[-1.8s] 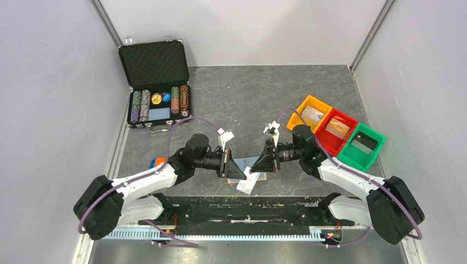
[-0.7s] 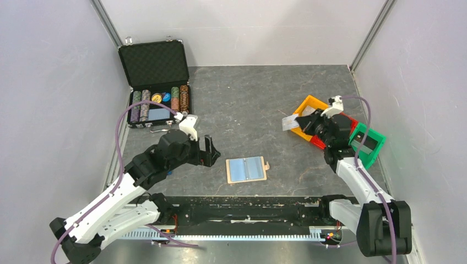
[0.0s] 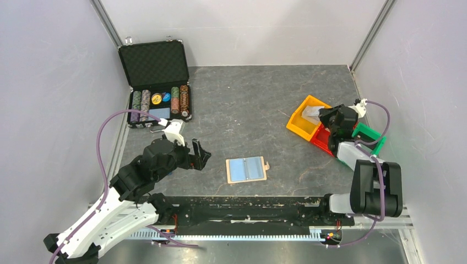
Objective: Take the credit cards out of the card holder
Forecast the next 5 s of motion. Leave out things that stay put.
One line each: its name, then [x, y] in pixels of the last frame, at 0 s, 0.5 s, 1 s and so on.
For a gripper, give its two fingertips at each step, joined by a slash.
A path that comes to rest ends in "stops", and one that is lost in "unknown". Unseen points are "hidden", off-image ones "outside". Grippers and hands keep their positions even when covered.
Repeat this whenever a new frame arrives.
robot's left gripper: [191, 149]/[210, 153] [191, 149]/[210, 153] [190, 149]/[209, 153] [190, 149]/[209, 152] [189, 148]/[208, 152] [193, 151]/[212, 155] [204, 166]/[222, 166] [223, 168]/[233, 167] [226, 171]/[234, 170] [229, 171]/[234, 170] [231, 171]/[235, 171]
robot's right gripper: [323, 109]/[323, 109] [323, 104]/[323, 104] [323, 104]/[323, 104] [322, 106]/[322, 107] [327, 98]/[329, 101] [309, 91]/[312, 93] [268, 147]/[272, 147] [254, 170]/[259, 168] stops

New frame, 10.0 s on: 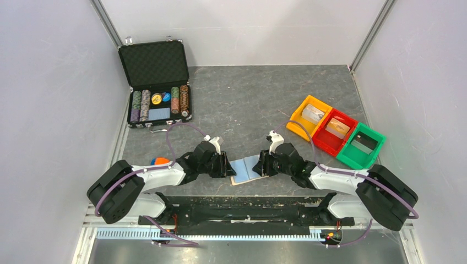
robot's right gripper: [253, 169]/[259, 167] [248, 170]/[253, 168] [243, 174]/[249, 172] [251, 165]/[258, 163] [256, 165]/[263, 163] [255, 167]/[262, 165] [252, 167]/[257, 165] [256, 166]/[263, 165] [256, 167]/[262, 165] [254, 168]/[260, 167] [253, 168]/[258, 166]

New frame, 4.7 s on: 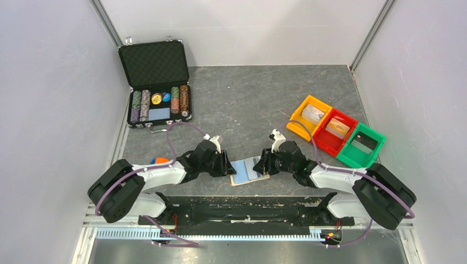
robot's right gripper: [253, 168]/[259, 167] [251, 167]/[257, 165] [251, 167]/[256, 165] [246, 171]/[250, 169] [243, 175]/[248, 172] [244, 169]/[248, 167] [245, 165]/[249, 164] [244, 170]/[248, 169] [248, 168]/[252, 167] stops

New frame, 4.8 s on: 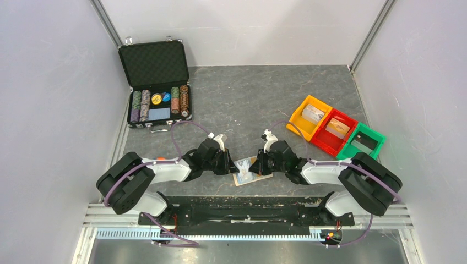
white credit card: [245, 171] [246, 171] [247, 171] [248, 171] [252, 168] [257, 165] [261, 163] [258, 161] [254, 159] stops
robot's left gripper: [237, 171]/[238, 171] [237, 171]/[239, 171] [238, 171]/[239, 170] [238, 170]/[240, 170] [238, 170]/[240, 170] [238, 170]/[240, 170] [235, 169]/[242, 168] [236, 162]/[248, 161] [242, 159]/[251, 159] [246, 159]/[248, 158] [243, 161]/[248, 160]
robot's right gripper: [250, 169]/[250, 169] [253, 168]/[253, 168] [253, 169]/[253, 169] [254, 169]/[254, 169] [255, 168]/[255, 168] [262, 165]/[262, 165] [266, 161]/[266, 161] [263, 155]/[263, 155] [259, 155]/[259, 155] [259, 160]/[259, 160] [258, 161]/[258, 161]

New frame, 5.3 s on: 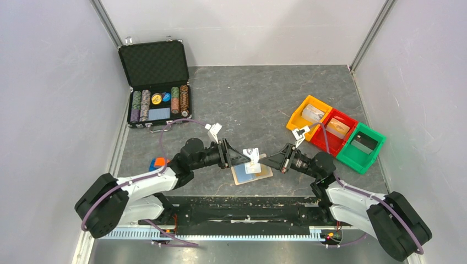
white credit card: [252, 160] [252, 165] [250, 171] [247, 178] [247, 182] [247, 184] [248, 185] [250, 172] [273, 138] [293, 120] [307, 115]
robot's left gripper: [246, 160]/[250, 159] [249, 162]/[249, 162] [246, 170]/[246, 170] [242, 175]/[242, 175] [244, 179]/[244, 179] [244, 181]/[244, 181] [245, 181]/[245, 181] [240, 172]/[249, 175] [214, 153]/[231, 158] [200, 152]/[218, 157] [200, 153]/[218, 158]
robot's right gripper: [259, 160]/[259, 160] [260, 165]/[260, 164] [258, 168]/[259, 166] [256, 165]/[257, 161] [254, 169]/[255, 164] [252, 176]/[251, 172] [251, 174]/[251, 174] [251, 168]/[251, 168] [273, 132]/[273, 132] [317, 110]/[317, 110] [325, 111]/[325, 111]

